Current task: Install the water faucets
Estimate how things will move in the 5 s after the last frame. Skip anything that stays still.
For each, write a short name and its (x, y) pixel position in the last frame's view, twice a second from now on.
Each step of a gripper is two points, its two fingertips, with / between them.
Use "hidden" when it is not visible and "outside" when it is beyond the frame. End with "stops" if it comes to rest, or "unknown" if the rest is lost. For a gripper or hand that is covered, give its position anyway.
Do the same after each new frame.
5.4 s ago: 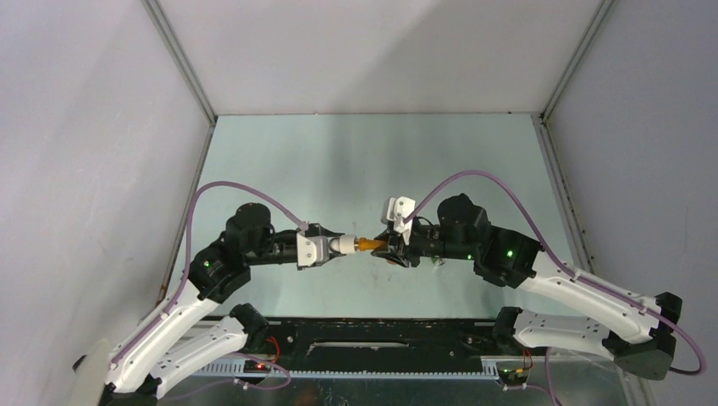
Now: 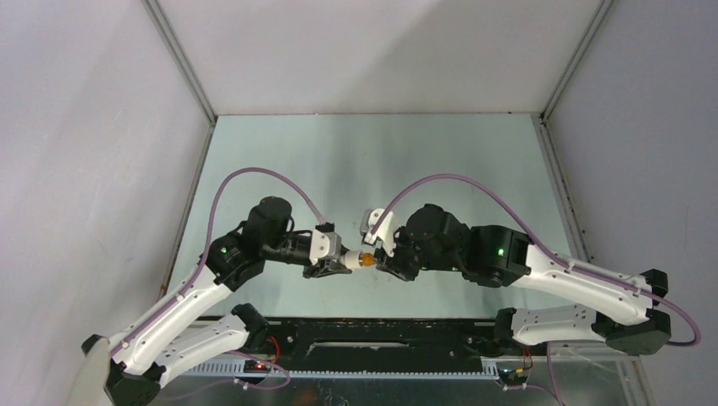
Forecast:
robot's right gripper: (378, 262)/(380, 254) (375, 266)/(378, 260) (374, 268)/(378, 263) (375, 262)/(378, 256) (375, 252)/(378, 244) (375, 247)/(378, 239) (375, 246)/(377, 239) (376, 248)/(377, 241) (376, 256)/(377, 247) stops

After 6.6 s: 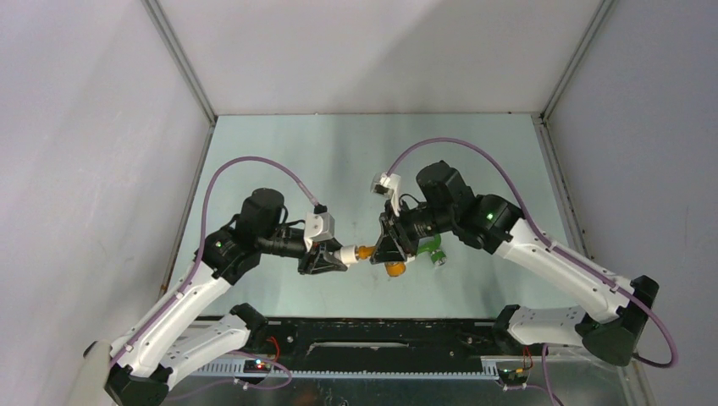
orange faucet: (386, 257) (385, 254) (385, 250) (384, 249) (383, 250) (382, 252) (378, 247) (373, 244) (369, 241) (368, 236) (369, 233)
white pipe fitting: (347, 255) (346, 252) (347, 249) (347, 249) (346, 250) (345, 251) (341, 246) (338, 242) (334, 237) (331, 231) (333, 227)
robot's left gripper: (348, 255)/(348, 266) (347, 253)/(347, 265) (345, 255)/(345, 266) (351, 248)/(352, 259) (353, 252)/(353, 263) (347, 254)/(348, 264) (343, 246)/(344, 257) (335, 239)/(336, 250) (332, 235)/(333, 246) (332, 226)/(335, 238) (333, 223)/(335, 235)
robot's right gripper: (371, 258)/(373, 253) (368, 250)/(370, 248) (366, 247)/(369, 246) (369, 244)/(371, 239) (372, 252)/(374, 246) (366, 249)/(368, 247) (362, 243)/(365, 243) (355, 240)/(358, 242) (353, 238)/(355, 240) (355, 230)/(356, 232) (355, 229)/(357, 231)

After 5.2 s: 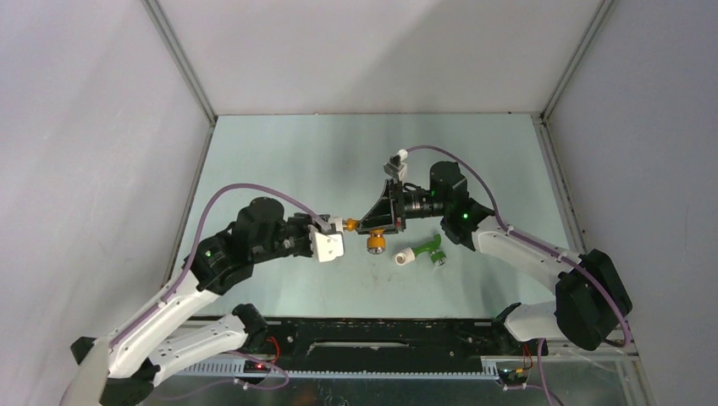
orange faucet: (369, 232) (370, 230) (370, 228) (370, 226) (370, 224) (372, 230) (377, 236) (385, 243) stops
white pipe fitting: (333, 225) (333, 223) (332, 222) (333, 219) (334, 218) (336, 224) (340, 232) (347, 238) stops
robot's left gripper: (332, 220)/(333, 232) (329, 214)/(331, 226) (328, 212)/(329, 221) (327, 209)/(328, 216) (327, 208)/(327, 214) (327, 212)/(329, 221) (336, 223)/(338, 233) (348, 230)/(350, 242) (354, 238)/(355, 250) stops
robot's right gripper: (355, 227)/(357, 229) (354, 222)/(355, 225) (354, 221)/(355, 224) (355, 219)/(355, 221) (355, 216)/(355, 219) (355, 223)/(354, 225) (363, 235)/(364, 234) (372, 243)/(373, 239) stops

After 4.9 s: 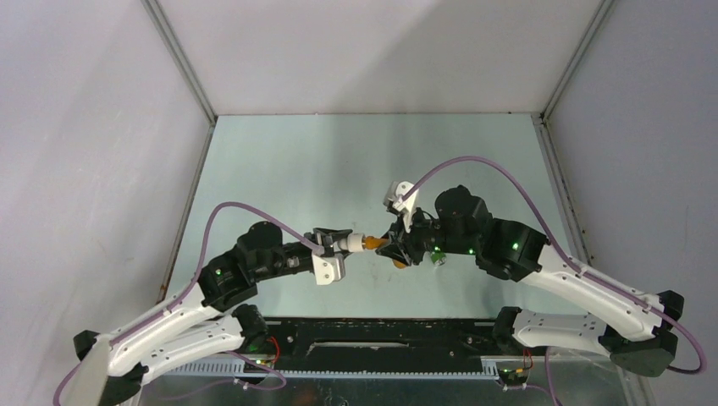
orange faucet: (388, 249) (386, 246) (383, 243) (380, 241) (377, 239) (375, 236) (375, 233) (376, 233) (380, 231) (388, 228) (392, 227)
white pipe fitting: (352, 242) (350, 240) (347, 237) (344, 235) (342, 234) (340, 233) (339, 232) (340, 234) (342, 232) (348, 228) (350, 228)
robot's left gripper: (354, 235)/(356, 247) (350, 231)/(353, 243) (347, 230)/(350, 242) (343, 229)/(346, 240) (342, 229)/(344, 240) (339, 226)/(341, 238) (337, 225)/(339, 237) (337, 228)/(339, 239) (341, 225)/(343, 237) (347, 220)/(351, 232) (348, 218)/(352, 230)
robot's right gripper: (376, 249)/(379, 241) (372, 243)/(375, 237) (368, 240)/(372, 237) (363, 238)/(366, 238) (363, 234)/(366, 236) (360, 227)/(362, 231) (359, 224)/(361, 229) (359, 224)/(361, 229) (365, 219)/(367, 223) (377, 211)/(378, 213) (383, 209)/(386, 210)

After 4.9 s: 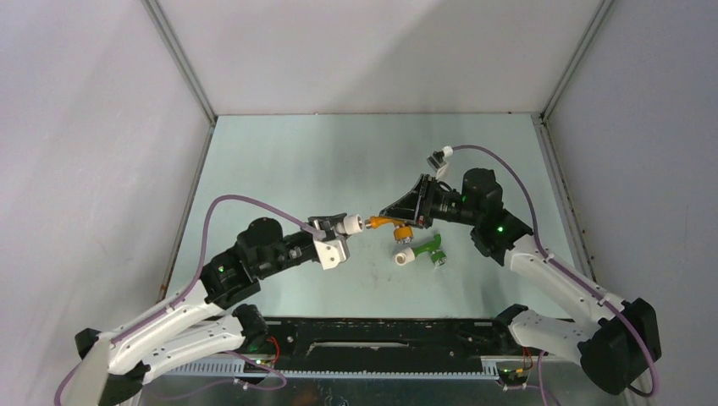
orange faucet: (393, 227) (391, 228) (385, 229) (384, 231) (385, 233) (382, 231) (379, 228) (374, 225) (368, 222) (360, 224) (356, 223)
white pipe fitting: (351, 225) (347, 232) (346, 239) (347, 236) (347, 231) (345, 229) (343, 226) (339, 224) (334, 223) (326, 225) (323, 224)
robot's left gripper: (348, 218)/(352, 229) (340, 221)/(344, 233) (349, 235)/(350, 247) (349, 228)/(351, 241) (350, 226)/(352, 239) (349, 227)/(351, 239) (345, 223)/(348, 235) (341, 220)/(344, 231) (334, 220)/(338, 231) (325, 223)/(328, 234) (319, 220)/(321, 231)
robot's right gripper: (381, 212)/(383, 214) (389, 203)/(392, 200) (368, 219)/(370, 214) (367, 219)/(369, 214) (368, 222)/(371, 217) (367, 221)/(370, 217) (364, 216)/(367, 215) (361, 211)/(364, 212) (354, 210)/(357, 213) (346, 214)/(349, 219) (343, 213)/(344, 219)

